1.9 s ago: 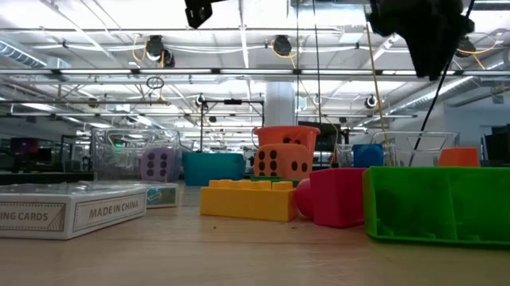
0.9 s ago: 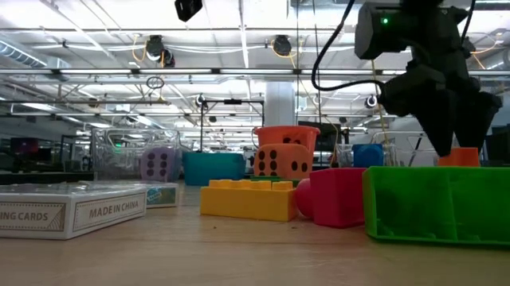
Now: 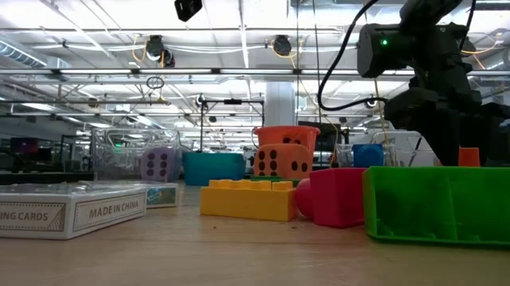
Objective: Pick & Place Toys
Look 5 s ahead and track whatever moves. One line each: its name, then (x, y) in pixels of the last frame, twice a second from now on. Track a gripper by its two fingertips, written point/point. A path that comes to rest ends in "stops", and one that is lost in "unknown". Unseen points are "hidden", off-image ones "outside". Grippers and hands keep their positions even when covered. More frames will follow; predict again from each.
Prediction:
orange toy block: (458, 168) (457, 168) (414, 131) (364, 86) (347, 58) (358, 68) (372, 113) (385, 148) (387, 158) (384, 162) (381, 165)
robot's left gripper: outside outside outside outside outside outside outside outside (227, 5)/outside stops
robot's right gripper: (459, 170)/(484, 170) (458, 170)/(474, 170) (423, 134)/(438, 140) (350, 69)/(359, 81) (339, 50)/(346, 59) (359, 63)/(367, 64) (374, 119)/(383, 117) (386, 148)/(396, 148) (382, 163)/(391, 163) (376, 170)/(386, 170) (374, 168)/(384, 167)

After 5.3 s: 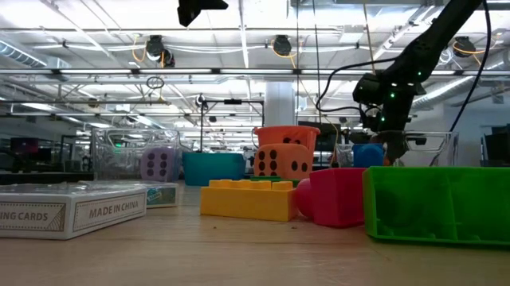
blue toy block: (367, 164) (367, 164) (367, 164) (367, 164) (367, 164) (367, 164) (367, 164) (367, 164) (367, 164) (360, 167) (352, 170)
robot's left gripper: (226, 6)/outside (226, 6)/outside (227, 5)/outside outside outside outside outside (178, 2)/outside stops
robot's right gripper: (374, 168)/(385, 167) (372, 168)/(387, 167) (367, 149)/(381, 150) (344, 105)/(356, 111) (313, 58)/(319, 73) (298, 19)/(304, 36) (335, 61)/(330, 71) (365, 102)/(358, 114) (366, 130)/(361, 142) (370, 142)/(367, 157) (366, 145)/(366, 150)

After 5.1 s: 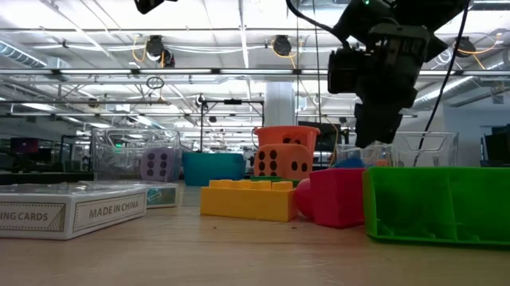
blue toy block: (351, 171) hidden hidden hidden hidden hidden hidden hidden hidden (304, 180) (304, 180)
green toy block: hidden hidden hidden hidden hidden hidden hidden hidden hidden (297, 61) (291, 25)
robot's right gripper: (359, 142)/(359, 144) (342, 129)/(342, 130) (383, 129)/(381, 142) (402, 150)/(399, 161) (404, 156)/(399, 165) (421, 173)/(416, 181) (413, 177)/(410, 181) (412, 179)/(411, 180) (387, 166)/(387, 170) (309, 77)/(310, 86) (291, 17)/(290, 27)

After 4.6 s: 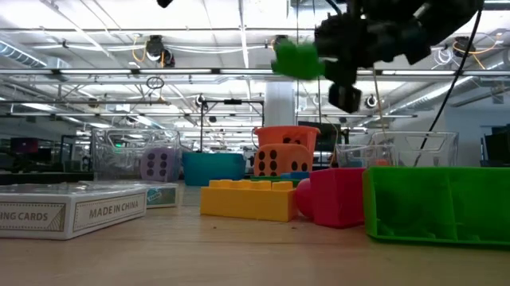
green toy block: (297, 61) (289, 16) (292, 4) (292, 0) hidden hidden hidden hidden hidden hidden hidden
robot's right gripper: (299, 55)/(299, 66) (293, 16)/(291, 27) (295, 4)/(293, 15) outside outside outside outside outside outside outside outside

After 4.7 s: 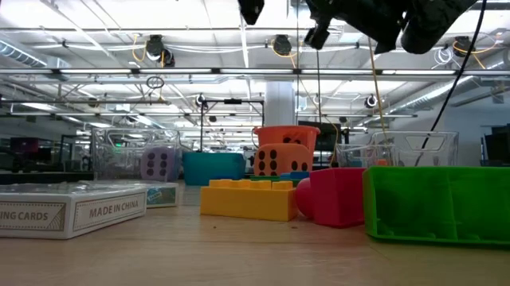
green toy block: hidden hidden (271, 19) (272, 17) (274, 14) (274, 14) (272, 13) (276, 13) (306, 33) (356, 78) (386, 115)
robot's left gripper: outside (274, 4)/outside (265, 20)/(263, 7) (267, 16)/(266, 3) (268, 14)/(267, 1) (270, 12)/outside (271, 12)/outside (271, 1)/outside outside outside outside
robot's right gripper: outside outside outside/(284, 0) outside/(285, 14) (284, 5)/(284, 19) (282, 9)/(283, 19) (282, 10)/(282, 20) (282, 7)/(282, 17) (312, 22)/(314, 30) (368, 76)/(374, 78) (388, 111)/(396, 112)

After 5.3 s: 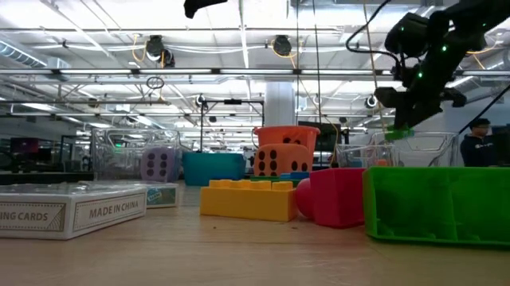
green toy block: (398, 132) (401, 147) (399, 161) hidden hidden hidden hidden hidden hidden hidden hidden
robot's left gripper: outside outside (230, 3)/outside (230, 3)/outside (230, 3)/outside (230, 1)/outside outside stops
robot's right gripper: (398, 128)/(406, 128) (398, 142)/(407, 142) (396, 156)/(404, 156) (396, 162)/(404, 162) (392, 161)/(405, 161) (374, 130)/(385, 132) (344, 95)/(352, 101) (332, 75)/(338, 83) (329, 71)/(334, 80) (329, 72)/(334, 80) (325, 65)/(328, 75)

